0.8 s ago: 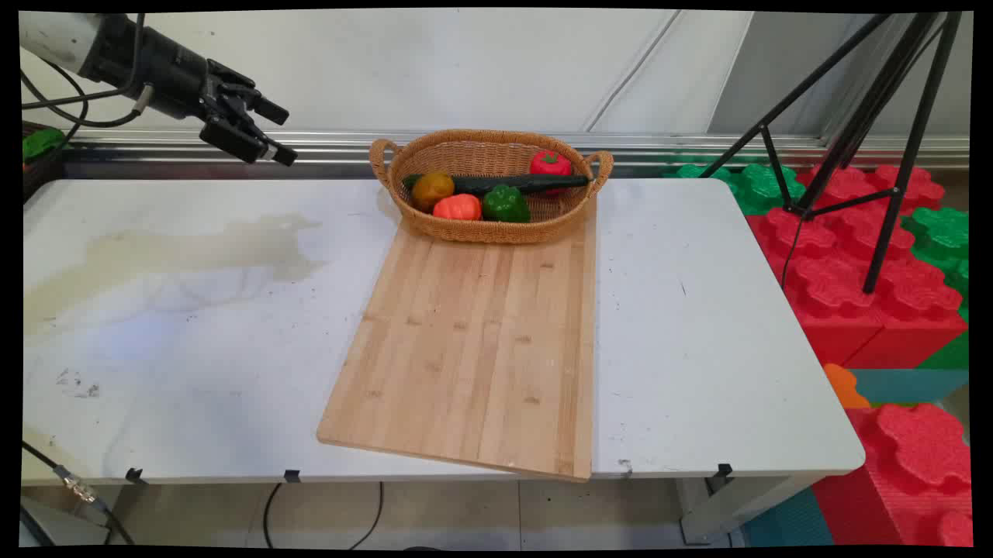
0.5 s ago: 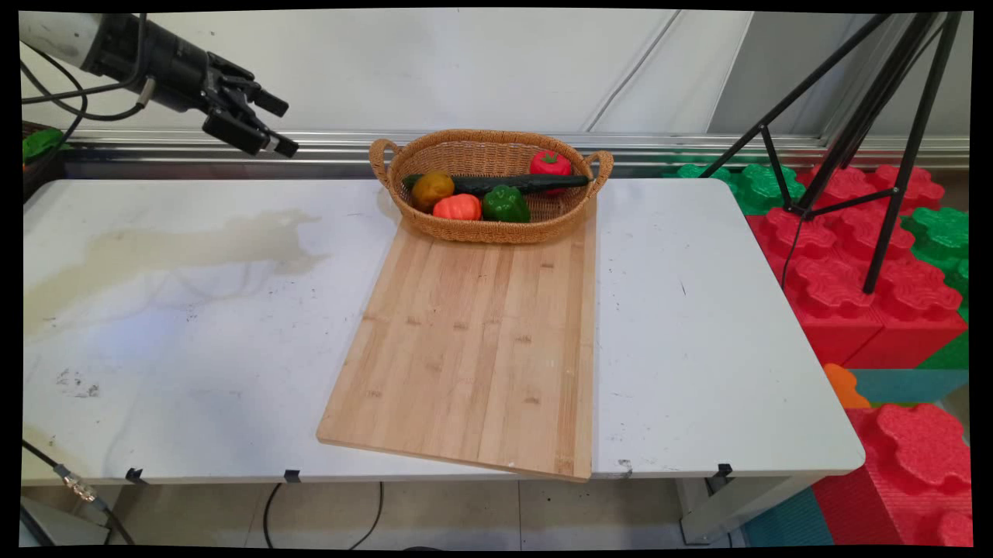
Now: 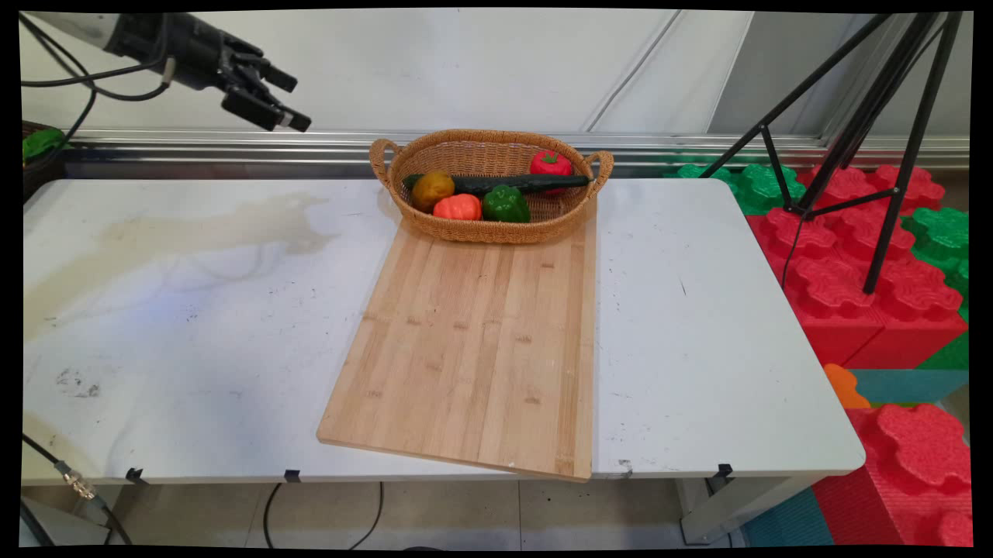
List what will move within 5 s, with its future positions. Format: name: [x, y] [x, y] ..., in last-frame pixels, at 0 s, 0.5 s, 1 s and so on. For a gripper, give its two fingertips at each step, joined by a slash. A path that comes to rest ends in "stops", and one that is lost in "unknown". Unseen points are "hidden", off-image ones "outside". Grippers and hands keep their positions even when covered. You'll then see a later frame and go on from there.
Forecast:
yellow-brown potato: [433, 192] [433, 192] [433, 192] [433, 192] [433, 192] [433, 192] [434, 191] [436, 187] [433, 177] [426, 156] [409, 142]
black robot gripper: [307, 124]/[295, 85] [345, 132]/[334, 93] [382, 154]/[373, 114] [405, 173]/[399, 135] [423, 190]/[419, 152] [428, 200]/[427, 162] [432, 204]/[431, 170] [436, 196]/[433, 172] [435, 186]/[432, 162] [429, 164]/[426, 139] [413, 151]/[408, 125]

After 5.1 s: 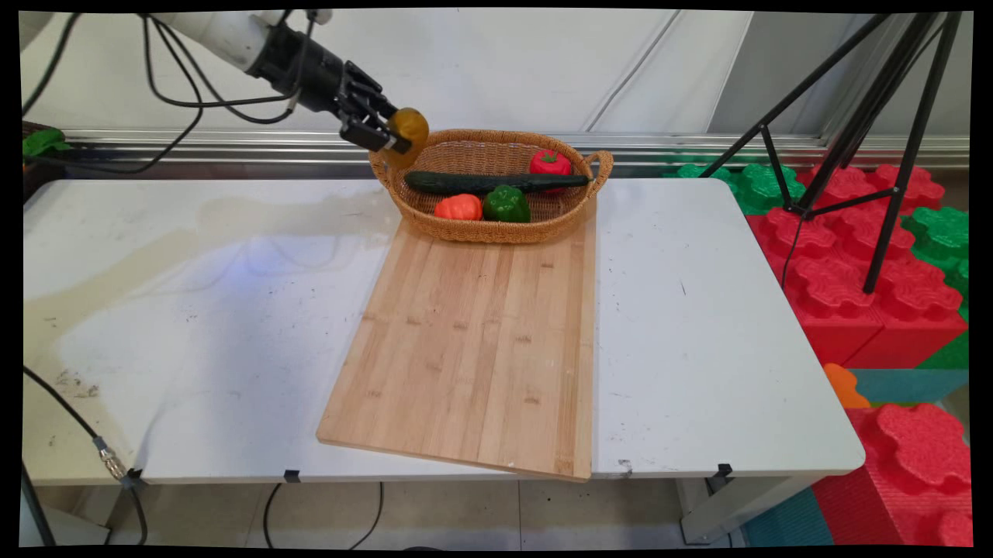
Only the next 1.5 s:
yellow-brown potato: [405, 138] [388, 170] [394, 205] [404, 234]
black robot gripper: [408, 147]/[403, 121] [390, 179]/[390, 150] [394, 215]/[396, 186] [406, 244]/[407, 216]

